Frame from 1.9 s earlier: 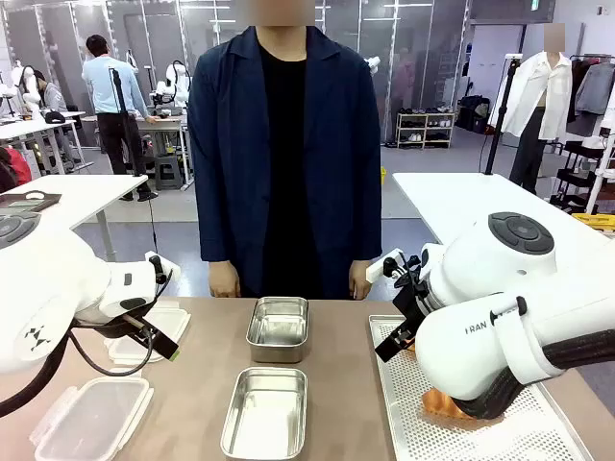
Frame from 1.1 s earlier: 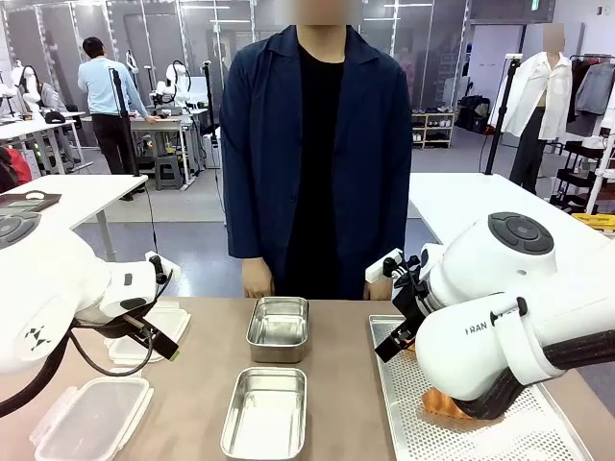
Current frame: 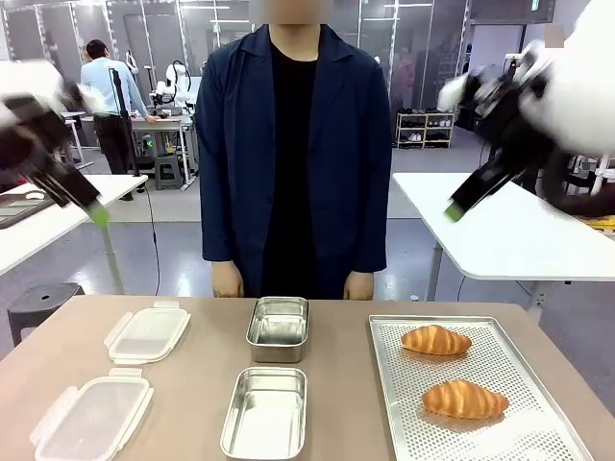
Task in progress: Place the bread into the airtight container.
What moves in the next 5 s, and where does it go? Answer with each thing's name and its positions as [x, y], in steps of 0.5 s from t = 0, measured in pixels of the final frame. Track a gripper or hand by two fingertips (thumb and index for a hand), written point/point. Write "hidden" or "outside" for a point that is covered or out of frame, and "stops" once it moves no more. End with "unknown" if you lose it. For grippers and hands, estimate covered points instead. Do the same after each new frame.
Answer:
hand on the left: [241, 295]/[234, 301] [228, 295]/[221, 301] [234, 296]/[227, 301] [238, 296]/[230, 302] [242, 296]/[234, 303] [245, 296]/[237, 303] [243, 296]/[236, 303] [241, 295]/[233, 302] [238, 295]/[230, 302] stops
robot's left gripper: [98, 217]/[67, 202] outside outside outside stops
robot's right gripper: [497, 186]/[461, 209] outside outside outside outside [582, 247]/[605, 293] [506, 316]/[524, 362] [484, 348]/[501, 389] [468, 367]/[484, 407] [460, 369]/[472, 408] [456, 378]/[466, 413]

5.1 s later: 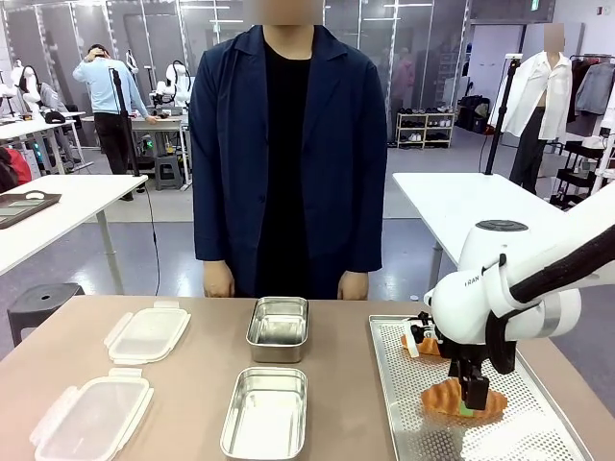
golden croissant: [463, 399] [463, 395] [465, 381] [468, 340] [405, 341] [334, 344] [299, 348] [287, 355] [280, 365] [278, 382] [277, 399]
robot's right gripper: [455, 380]/[464, 413] [458, 390]/[462, 405] [461, 377]/[465, 391] [461, 334]/[465, 347] [412, 333]/[413, 346] [329, 338]/[326, 352] [281, 353]/[275, 368] [280, 355]/[269, 369] [289, 357]/[270, 364] [281, 372]/[260, 374] [291, 399]/[270, 402]

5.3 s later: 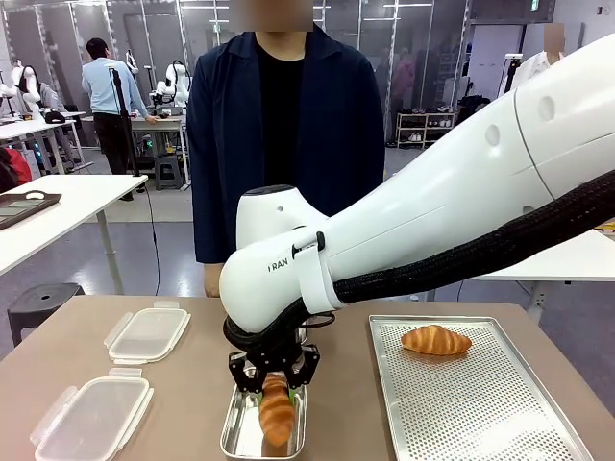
golden croissant: [276, 409] [275, 411] [265, 418] stops
large clear plastic lid: [92, 420] [92, 420] [92, 420] [92, 420] [92, 420] [92, 420] [92, 420] [92, 420] [172, 374] [249, 397] [263, 408]
hand on the left: [234, 295]/[227, 302] [234, 296]/[227, 302] [234, 296]/[227, 303] [236, 295]/[229, 302] [239, 294]/[233, 301] [245, 292]/[237, 298] [224, 298]/[214, 300] [168, 363]/[143, 365] [173, 324]/[148, 335] [222, 378]/[196, 394] [237, 400]/[203, 437]
hand on the right: [336, 297]/[343, 303] [336, 297]/[343, 303] [336, 297]/[343, 303] [338, 296]/[345, 301] [341, 294]/[348, 300] [346, 296]/[352, 301] [336, 288]/[337, 295] [307, 281]/[300, 290] [300, 322]/[294, 348] [294, 394]/[316, 410] [291, 414]/[314, 443]
robot's right gripper: [302, 398]/[251, 403] [293, 394]/[244, 397] [293, 393]/[241, 395] [293, 393]/[241, 395] [293, 393]/[241, 396] [305, 358]/[252, 361] [379, 261]/[325, 265] [470, 223]/[425, 234] [494, 251]/[466, 270] [484, 282]/[465, 302] [481, 284]/[463, 304]

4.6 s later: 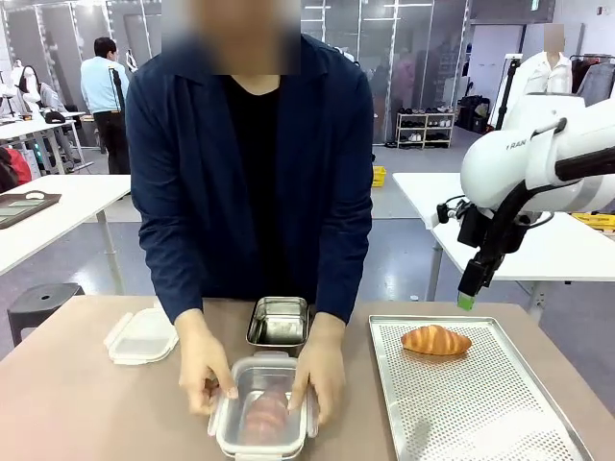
hand on the left: [234, 396]/[207, 412] [237, 401]/[202, 443] [240, 416]/[209, 456] [241, 422]/[211, 459] [258, 438]/[250, 459] [267, 428]/[261, 441] [250, 331]/[245, 340] [236, 281]/[230, 288] [251, 293]/[243, 300] [264, 289]/[257, 296] [277, 286]/[271, 293]
hand on the right: [292, 409]/[322, 423] [291, 415]/[312, 448] [294, 417]/[307, 453] [294, 421]/[308, 459] [267, 373]/[270, 410] [284, 363]/[270, 382] [353, 303]/[352, 314] [387, 273]/[393, 281] [375, 290]/[379, 299] stops
robot's right gripper: [483, 286]/[464, 306] [481, 283]/[463, 303] [544, 280]/[534, 300] outside outside outside outside outside outside [506, 232]/[520, 264] [469, 267]/[483, 297]

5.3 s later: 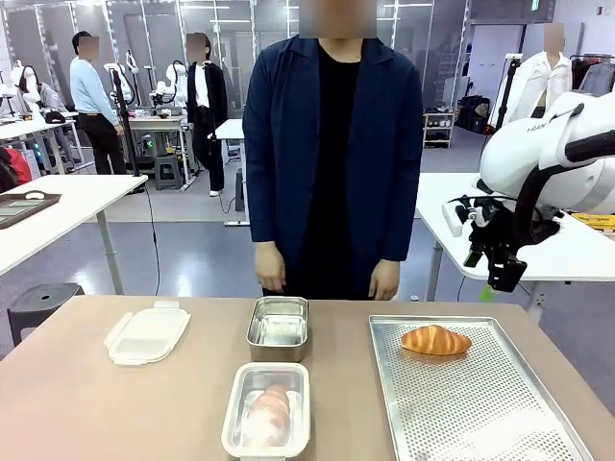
golden croissant: [435, 340] [435, 340] [435, 340] [435, 340] [435, 340] [435, 340] [435, 339] [433, 333] [412, 294] [356, 289] [303, 292]
hand on the left: [284, 283]/[280, 291] [262, 284]/[258, 291] [241, 284]/[236, 292] [226, 286]/[221, 293] [237, 290]/[232, 296] [236, 288]/[231, 294] [245, 289]/[240, 295] [243, 288]/[237, 295] [239, 288]/[234, 295] stops
hand on the right: [371, 295]/[377, 300] [359, 292]/[364, 298] [347, 289]/[351, 296] [336, 288]/[340, 296] [332, 292]/[336, 298] [343, 291]/[347, 298] [341, 292]/[345, 299] [343, 293]/[347, 300] [339, 294]/[344, 300] stops
robot's right gripper: [470, 268]/[483, 298] [470, 264]/[484, 294] [458, 286]/[472, 315] [444, 309]/[455, 336] [432, 315]/[438, 342] [431, 323]/[435, 348] [431, 333]/[433, 350] [429, 327]/[431, 341] [413, 286]/[413, 299] [353, 282]/[349, 295] [295, 288]/[288, 302]

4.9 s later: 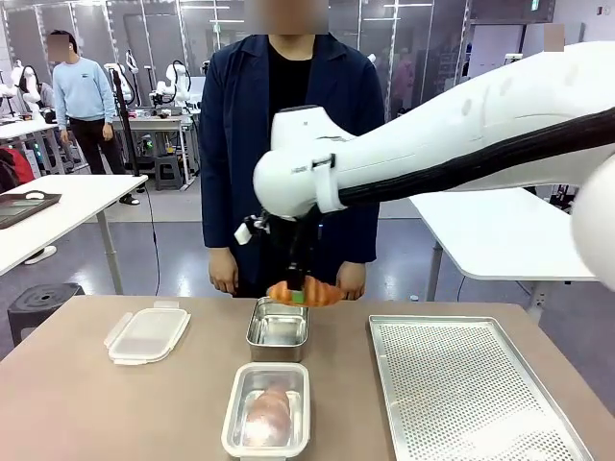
golden croissant: [306, 292] [294, 291] [294, 290] [283, 288] [277, 302] [274, 315] [275, 319] [271, 331] stops
robot's right gripper: [303, 287]/[297, 301] [294, 287]/[287, 301] [294, 286]/[288, 300] [288, 277]/[274, 288] [286, 296]/[264, 300] [286, 315]/[263, 316] [291, 319]/[263, 319] [299, 312]/[262, 311] stops

